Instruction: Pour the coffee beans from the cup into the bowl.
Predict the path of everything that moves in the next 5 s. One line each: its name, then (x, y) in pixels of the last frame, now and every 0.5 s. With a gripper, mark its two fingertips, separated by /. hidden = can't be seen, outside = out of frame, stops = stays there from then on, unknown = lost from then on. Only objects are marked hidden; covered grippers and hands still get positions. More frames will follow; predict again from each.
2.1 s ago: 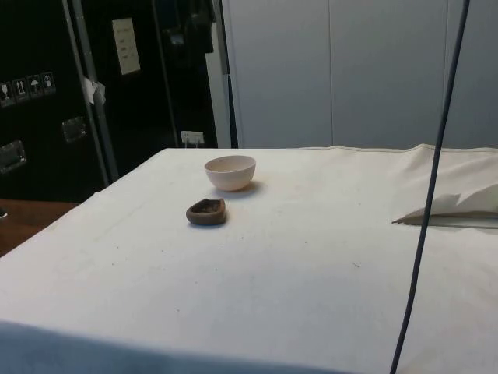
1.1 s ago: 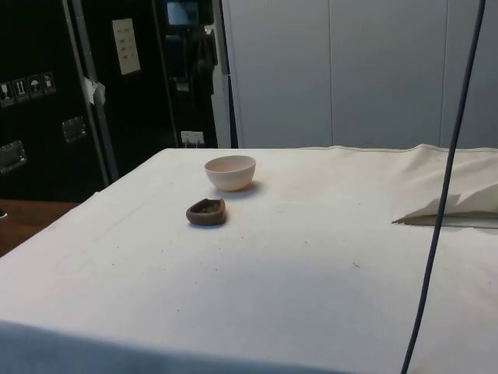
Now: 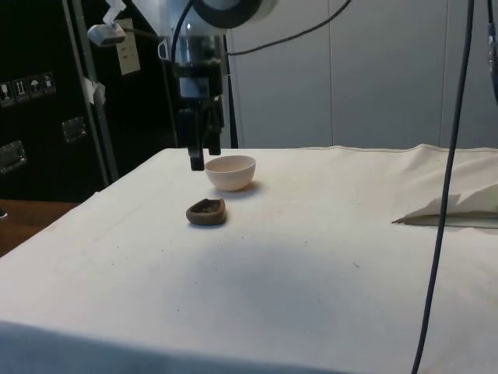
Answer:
black two-finger gripper: (198, 170)/(215, 154) (196, 192)/(213, 176) (186, 207)/(204, 190) (184, 216)/(202, 198) (185, 221)/(203, 201) (188, 225)/(206, 204) (188, 227)/(206, 207) (189, 229)/(207, 208) (191, 229)/(208, 209) (196, 225)/(205, 214) (198, 223)/(203, 217)

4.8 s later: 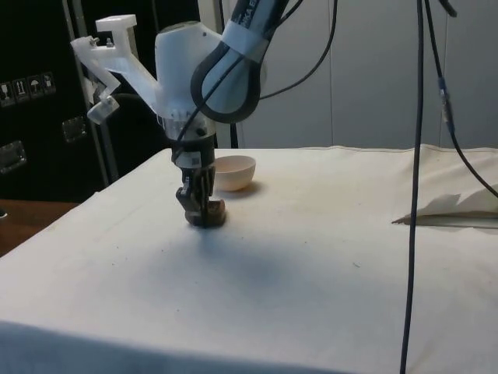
small brown wooden cup: (205, 213) (204, 206) (201, 194) (198, 175) (196, 156) (195, 139) (198, 129) (202, 124) (205, 121) (207, 120) (210, 120)
black two-finger gripper: (198, 223)/(203, 217) (197, 216)/(202, 210) (194, 205)/(199, 199) (192, 185)/(197, 179) (190, 165)/(195, 160) (189, 147)/(195, 143) (192, 136)/(198, 132) (196, 130)/(201, 127) (199, 125)/(205, 123) (202, 122)/(207, 120) (204, 121)/(209, 119)

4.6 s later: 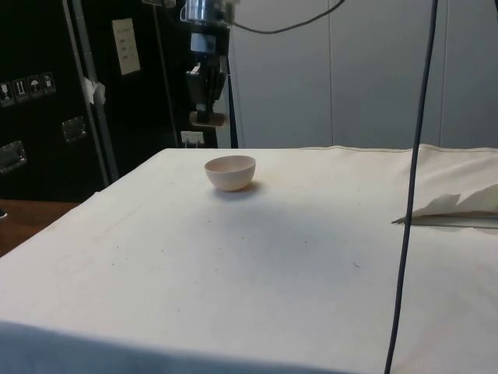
small brown wooden cup: (208, 119) (211, 120) (213, 122) (215, 125) (217, 128) (219, 132) (218, 132) (219, 132) stops
black two-finger gripper: (202, 122)/(207, 120) (205, 121)/(209, 119) (207, 122)/(211, 121) (209, 124)/(214, 122) (211, 126)/(215, 124) (212, 128)/(217, 127) (211, 127)/(216, 125) (213, 124)/(218, 123) (215, 124)/(221, 123) (216, 121)/(221, 120) (217, 117)/(222, 117)

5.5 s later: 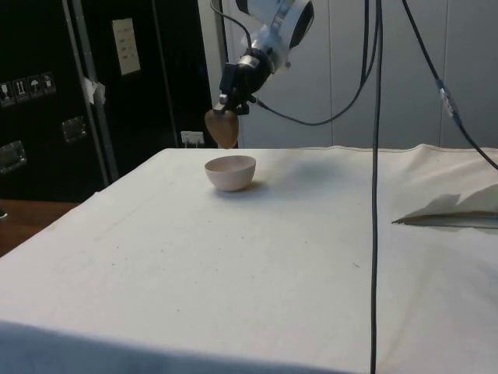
small brown wooden cup: (223, 128) (222, 125) (222, 126) (223, 128) (224, 127) (226, 124) (226, 120) (224, 112) (222, 108) (222, 106) (223, 100)
black two-finger gripper: (217, 114)/(223, 114) (217, 110)/(223, 110) (219, 111)/(224, 112) (220, 113)/(225, 114) (221, 110)/(226, 111) (222, 105)/(227, 107) (222, 99)/(227, 101) (221, 90)/(225, 93) (219, 85)/(223, 88) (219, 83)/(223, 87) (220, 76)/(225, 81)

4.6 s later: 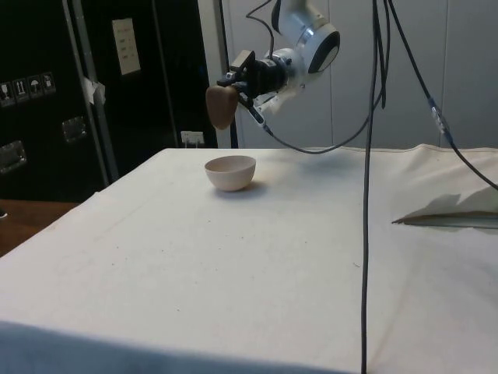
small brown wooden cup: (222, 106) (223, 99) (223, 99) (223, 103) (220, 106) (217, 106) (216, 106) (215, 108) (213, 111) (211, 115) (211, 120)
black two-finger gripper: (219, 83)/(223, 87) (220, 75)/(225, 79) (220, 75)/(225, 79) (220, 79)/(225, 83) (218, 82)/(223, 86) (215, 83)/(219, 87) (214, 84)/(219, 88) (214, 88)/(219, 91) (213, 92)/(218, 95) (211, 97)/(216, 99) (211, 104)/(216, 105)

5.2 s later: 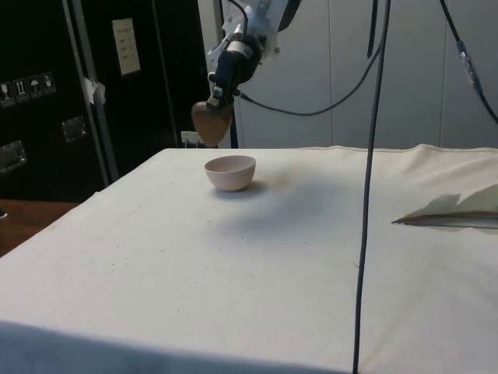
small brown wooden cup: (212, 122) (213, 129) (215, 136) (216, 143) (216, 150) (216, 157) (216, 164) (218, 168) (220, 170) (221, 172) (223, 177)
black two-finger gripper: (212, 107)/(216, 108) (214, 118)/(218, 118) (216, 126)/(219, 125) (217, 135)/(220, 133) (217, 143)/(220, 140) (218, 151)/(221, 148) (218, 160)/(221, 157) (220, 165)/(222, 161) (222, 166)/(224, 163) (224, 169)/(226, 165) (226, 173)/(227, 169)

